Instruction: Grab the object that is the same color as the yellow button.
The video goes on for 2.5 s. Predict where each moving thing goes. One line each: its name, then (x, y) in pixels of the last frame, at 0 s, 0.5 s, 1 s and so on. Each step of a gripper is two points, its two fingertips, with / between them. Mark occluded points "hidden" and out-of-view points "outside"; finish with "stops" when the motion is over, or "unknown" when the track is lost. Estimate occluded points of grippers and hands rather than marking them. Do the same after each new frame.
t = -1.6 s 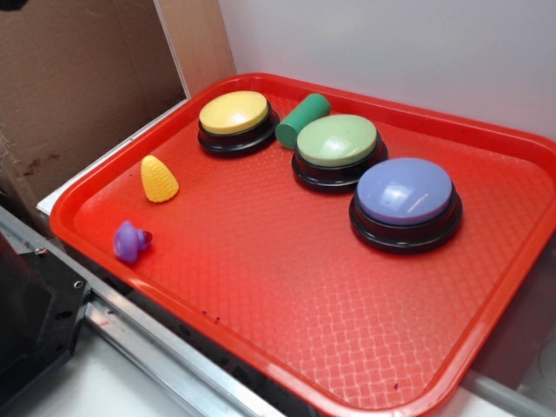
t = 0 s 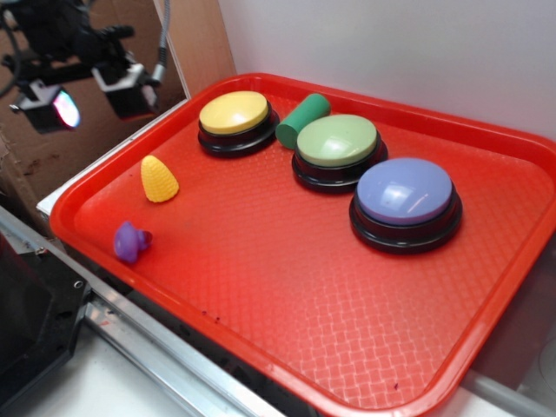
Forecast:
yellow toy corn: (159, 180) (159, 180) (158, 180) (156, 172) (157, 125) (146, 95)
robot's right gripper: (79, 127)/(144, 114) (127, 164)/(188, 151) (140, 189)/(192, 180) (145, 196)/(184, 189) (151, 137)/(191, 140) (139, 98)/(179, 103)

